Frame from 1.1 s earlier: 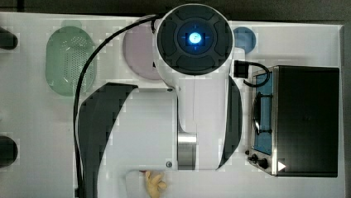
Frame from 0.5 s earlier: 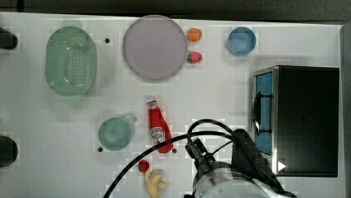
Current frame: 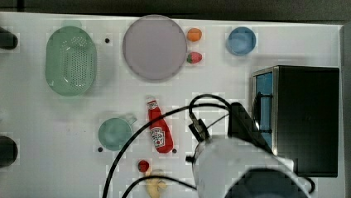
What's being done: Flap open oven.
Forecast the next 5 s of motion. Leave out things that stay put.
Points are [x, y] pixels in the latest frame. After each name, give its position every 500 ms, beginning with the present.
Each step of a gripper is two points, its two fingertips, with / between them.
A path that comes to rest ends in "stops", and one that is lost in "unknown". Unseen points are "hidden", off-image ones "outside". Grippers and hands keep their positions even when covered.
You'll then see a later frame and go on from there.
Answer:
blue toaster oven door: [263, 112] [263, 112] [263, 112] [263, 112] [263, 112] [263, 112] [258, 112] [245, 112] [236, 112] [233, 112] hidden
gripper: [212, 152]/[204, 140] [234, 140]/[225, 132] [275, 125]/[265, 122] [280, 116]/[271, 114] [272, 120]/[262, 119] [272, 119]/[263, 118] [259, 116]/[250, 116] [237, 113]/[229, 113] [218, 114]/[211, 115] [212, 115]/[205, 114] [202, 97]/[195, 91]

